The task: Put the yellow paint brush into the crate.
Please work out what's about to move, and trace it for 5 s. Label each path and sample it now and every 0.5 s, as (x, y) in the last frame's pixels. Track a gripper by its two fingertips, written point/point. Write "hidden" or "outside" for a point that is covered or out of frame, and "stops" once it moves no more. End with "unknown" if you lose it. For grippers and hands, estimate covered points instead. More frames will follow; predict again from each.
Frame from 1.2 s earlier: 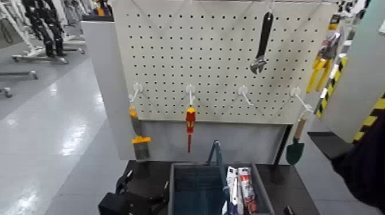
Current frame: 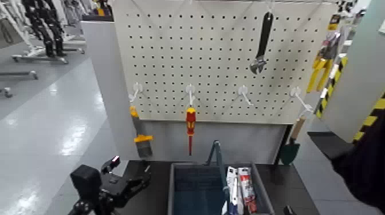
yellow and grey paint brush: (141, 136) (140, 137) (141, 136) (141, 137) (141, 138) (142, 138) (143, 138) (144, 138) (145, 137) (149, 136) (162, 139)
robot's left gripper: (119, 161)/(150, 170) (110, 147)/(137, 157) (112, 137)/(135, 149) (118, 128)/(138, 140) (127, 121)/(144, 133) (132, 118)/(148, 131) (144, 121)/(152, 128) (150, 123)/(150, 124) (148, 123)/(149, 123) (152, 121)/(153, 121) (166, 119)/(167, 120)

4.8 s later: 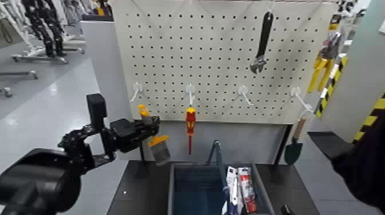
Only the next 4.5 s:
yellow and grey paint brush: (155, 138) (172, 142) (186, 153) (197, 170) (202, 183) (193, 191) (190, 192) stops
robot's left gripper: (159, 121)/(160, 122) (175, 118)/(176, 118) (185, 133)/(186, 134) (196, 149)/(197, 150) (202, 163)/(205, 164) (192, 159)/(206, 163) (173, 146)/(196, 156) (156, 139)/(184, 152) (134, 151)/(166, 161) (117, 171)/(153, 178)

